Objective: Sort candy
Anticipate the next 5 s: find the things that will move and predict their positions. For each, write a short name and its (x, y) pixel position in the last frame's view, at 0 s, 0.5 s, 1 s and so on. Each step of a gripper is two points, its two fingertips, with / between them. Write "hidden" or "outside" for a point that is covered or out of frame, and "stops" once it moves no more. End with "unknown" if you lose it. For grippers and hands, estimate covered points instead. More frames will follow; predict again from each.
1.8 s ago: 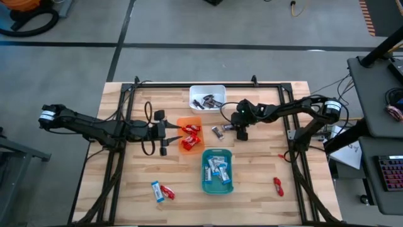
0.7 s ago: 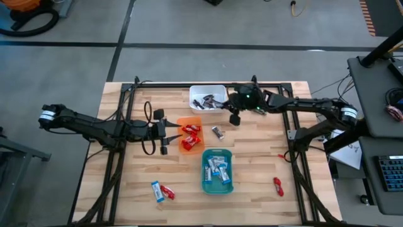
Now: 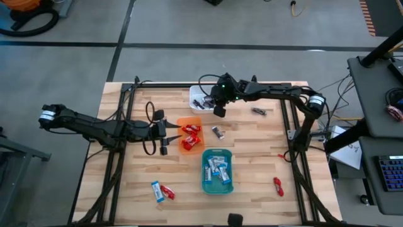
red candy: (167, 192) (167, 192) (167, 192) (167, 192) (167, 192) (167, 193) (167, 193) (169, 189) (173, 178) (184, 146) (192, 131)
robot's left gripper: (181, 127)/(182, 135) (180, 128)/(181, 135) (180, 137)/(180, 144) (176, 159)/(173, 166) (170, 178)/(167, 184) (167, 184)/(164, 193) (169, 188)/(166, 195) (166, 191)/(165, 192) (168, 186)/(168, 186) (182, 140)/(182, 140) (191, 133)/(191, 133)
robot's right gripper: (212, 101)/(212, 100) (212, 102)/(213, 100) (211, 103)/(213, 97) (219, 116)/(220, 111) (223, 120)/(224, 114) (223, 123)/(224, 117) (224, 124)/(225, 118) (224, 124)/(225, 118) (224, 124)/(225, 118) (224, 124)/(225, 118) (231, 118)/(233, 112)

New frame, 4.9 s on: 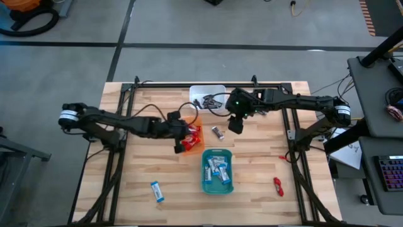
red candy: (191, 131) (194, 132) (196, 135) (197, 137) stops
brown candy bar: (218, 133) (218, 133) (218, 133) (218, 133) hidden (218, 133) (218, 133) hidden hidden hidden (212, 120)
robot's left gripper: (190, 132)/(190, 132) (191, 134)/(191, 135) (191, 132)/(191, 136) (190, 132)/(190, 136) (184, 128)/(184, 132) (180, 127)/(180, 131) stops
robot's right gripper: (228, 120)/(230, 114) (234, 117)/(236, 111) (230, 117)/(234, 112) (226, 126)/(230, 122) (218, 132)/(222, 128) (215, 134)/(219, 129) (216, 132)/(220, 128) (216, 133)/(220, 129) (219, 133)/(221, 131) (220, 131)/(220, 130) (216, 121)/(216, 121)

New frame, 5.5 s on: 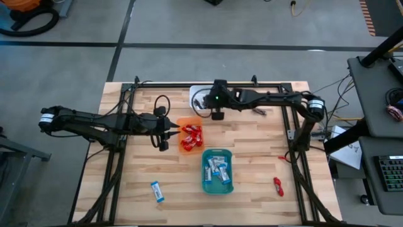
blue and white candy bar: (157, 192) (157, 192) (157, 192) (157, 192) (157, 192) (158, 191) (159, 189) (161, 187) (164, 183) (174, 172) (183, 161)
robot's left gripper: (179, 127)/(180, 131) (179, 127)/(180, 131) (179, 132)/(179, 136) (173, 153)/(172, 157) (159, 182)/(157, 186) (157, 186)/(153, 194) (160, 182)/(155, 190) (159, 183)/(158, 186) (163, 180)/(162, 183) (181, 162)/(180, 165) (191, 154)/(191, 157)
robot's right gripper: (211, 99)/(211, 98) (211, 94)/(212, 90) (216, 96)/(218, 92) (222, 108)/(224, 105) (223, 120)/(223, 117) (222, 123)/(223, 120) (222, 123)/(223, 120) (223, 124)/(224, 121) (224, 125)/(224, 123) (208, 140)/(208, 137) (202, 148)/(202, 145)

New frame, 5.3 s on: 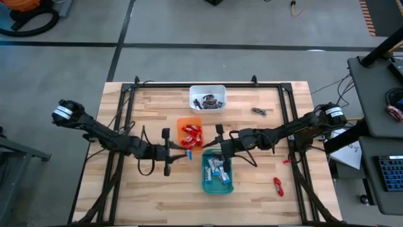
blue and white candy bar: (188, 154) (198, 150) (206, 151) (206, 150) (209, 146) (219, 156) (219, 161) stops
robot's left gripper: (189, 150)/(189, 154) (197, 146)/(197, 150) (205, 147)/(205, 150) (204, 147)/(205, 150) (199, 143)/(200, 152) (185, 140)/(185, 149) (181, 137)/(182, 146) (179, 137)/(180, 145) (177, 127)/(178, 133) (175, 123)/(177, 128) (175, 123)/(177, 128)
robot's right gripper: (202, 153)/(201, 148) (202, 154)/(200, 143) (202, 153)/(200, 143) (202, 151)/(201, 146) (206, 149)/(205, 144) (216, 154)/(215, 149) (217, 157)/(217, 149) (223, 153)/(225, 144) (249, 161)/(255, 155) (269, 183)/(277, 178) (275, 188)/(283, 184)

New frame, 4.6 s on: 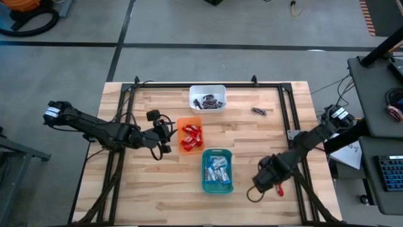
red candy: (278, 187) (278, 188) (278, 188) (275, 186) (270, 182) (234, 144) (219, 137) (201, 131) (193, 132) (190, 134) (188, 135)
robot's right gripper: (271, 186)/(279, 181) (275, 187)/(283, 184) (275, 187)/(279, 186) (277, 186)/(277, 186) (267, 180)/(267, 180) (239, 147)/(239, 147) (221, 132)/(221, 132) (204, 129)/(204, 129) (193, 130)/(193, 130) (190, 131)/(191, 128) (199, 126)/(201, 121)

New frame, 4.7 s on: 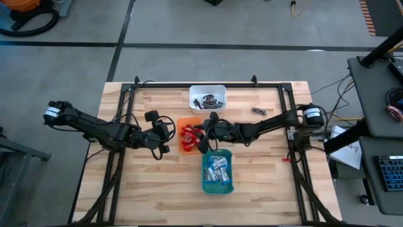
brown candy bar: (259, 111) hidden (259, 111) (259, 111) (259, 111) (258, 110) (258, 109) hidden hidden (215, 99) (213, 101)
robot's right gripper: (192, 131)/(193, 126) (210, 119)/(212, 114) (242, 106)/(247, 102) (250, 112)/(255, 108) (255, 114)/(259, 109) (257, 111)/(257, 110) (255, 106)/(256, 105) (234, 90)/(234, 90) (217, 87)/(217, 87) (215, 91)/(216, 89) (213, 93)/(214, 91)

